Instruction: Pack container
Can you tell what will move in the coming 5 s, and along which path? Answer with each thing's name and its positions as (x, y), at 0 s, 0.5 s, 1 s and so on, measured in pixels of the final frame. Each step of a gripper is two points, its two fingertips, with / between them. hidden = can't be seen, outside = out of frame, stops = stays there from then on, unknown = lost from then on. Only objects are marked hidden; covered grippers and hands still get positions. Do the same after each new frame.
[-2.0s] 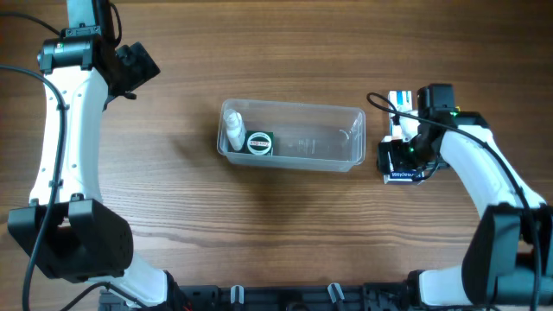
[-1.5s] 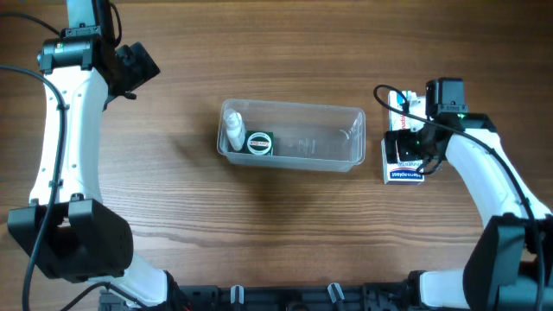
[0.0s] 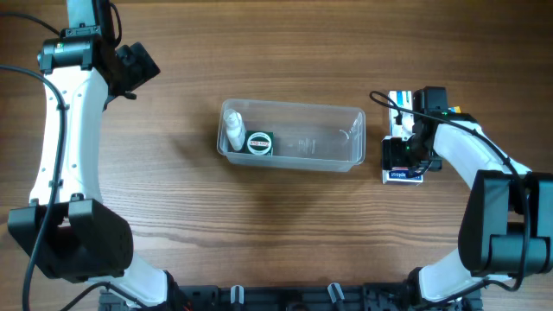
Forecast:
white Hansaplast plaster box: (403, 161) (405, 158) (404, 133) (344, 122) (312, 117) (287, 114) (292, 120) (297, 127) (296, 127) (293, 128) (290, 129)
robot's right gripper: (385, 163)/(415, 163) (388, 159)/(418, 160) (383, 130)/(414, 137) (321, 121)/(351, 123) (275, 118)/(305, 117) (269, 114)/(300, 112) (278, 125)/(309, 123) (281, 128)/(312, 128) (279, 128)/(312, 127) (279, 129)/(314, 128) (280, 125)/(307, 123)

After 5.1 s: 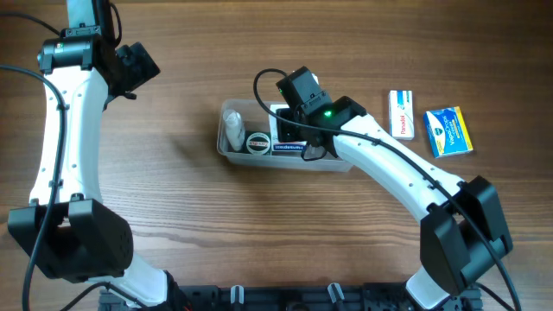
robot's right gripper: (282, 124)/(306, 122) (291, 117)/(304, 115) (297, 113)/(297, 113) (320, 124)/(320, 124) (314, 139)/(314, 139) (309, 137)/(309, 137) (422, 105)/(445, 114) (450, 113)/(497, 123) (433, 121)/(474, 124) (427, 124)/(467, 126) (426, 127)/(466, 129)

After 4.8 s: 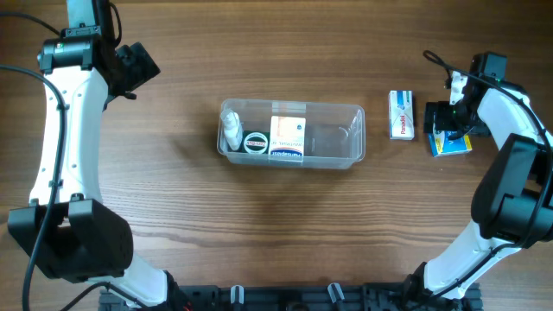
blue and yellow VapoDrops box: (448, 131) (446, 132) (444, 128) (402, 114) (349, 118) (335, 124) (333, 131) (334, 139) (333, 142) (331, 143) (329, 144)
robot's right gripper: (426, 126)/(466, 127) (429, 128)/(462, 130) (431, 126)/(458, 131) (403, 106)/(432, 113) (322, 119)/(352, 120) (322, 123)/(351, 126) (321, 129)/(349, 131) (322, 136)/(351, 138) (315, 140)/(356, 141) (331, 120)/(370, 121) (385, 90)/(427, 97)

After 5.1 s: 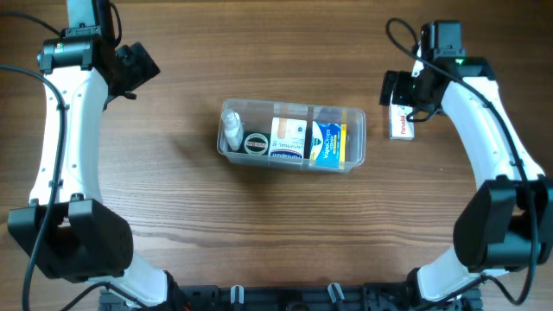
white Panadol box: (401, 115) (401, 115) (399, 115) (407, 99) (378, 102) (337, 117) (316, 131) (314, 140) stops
robot's right gripper: (386, 95)/(428, 101) (378, 117)/(416, 118) (386, 120)/(408, 121) (398, 104)/(414, 103) (364, 111)/(378, 102) (319, 130)/(328, 111) (317, 140)/(323, 123) (317, 148)/(322, 132) (313, 153)/(317, 129) (315, 131)/(330, 110) (388, 141)/(429, 110)

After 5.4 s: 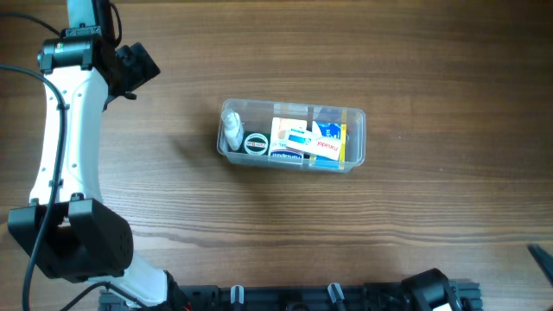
robot's left gripper: (109, 96)/(148, 71) (109, 96)/(148, 71) (109, 96)/(148, 71) (109, 96)/(148, 71) (109, 96)/(148, 71) (109, 96)/(148, 71) (109, 96)/(148, 71) (109, 96)/(148, 71) (109, 96)/(148, 71) (109, 96)/(148, 71) (91, 86)/(134, 58)
robot's right gripper: (453, 290)/(530, 240) outside outside/(520, 293) (379, 201)/(432, 163) (366, 170)/(414, 146) (361, 167)/(405, 154) (347, 179)/(389, 158) (346, 181)/(388, 160) (374, 166)/(419, 155) (380, 164)/(426, 155) (380, 164)/(426, 155)

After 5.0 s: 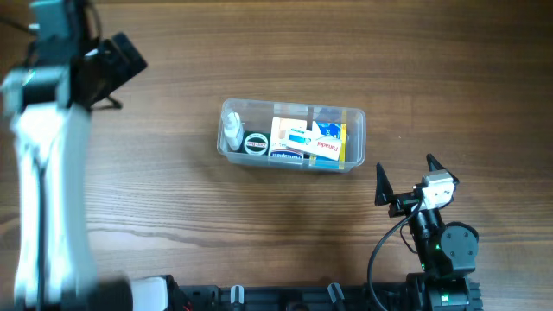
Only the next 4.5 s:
robot's left gripper: (91, 86)/(134, 58) (17, 231)/(75, 203) (92, 208)/(137, 191) (128, 158)/(170, 154) (140, 166)/(184, 163) stops

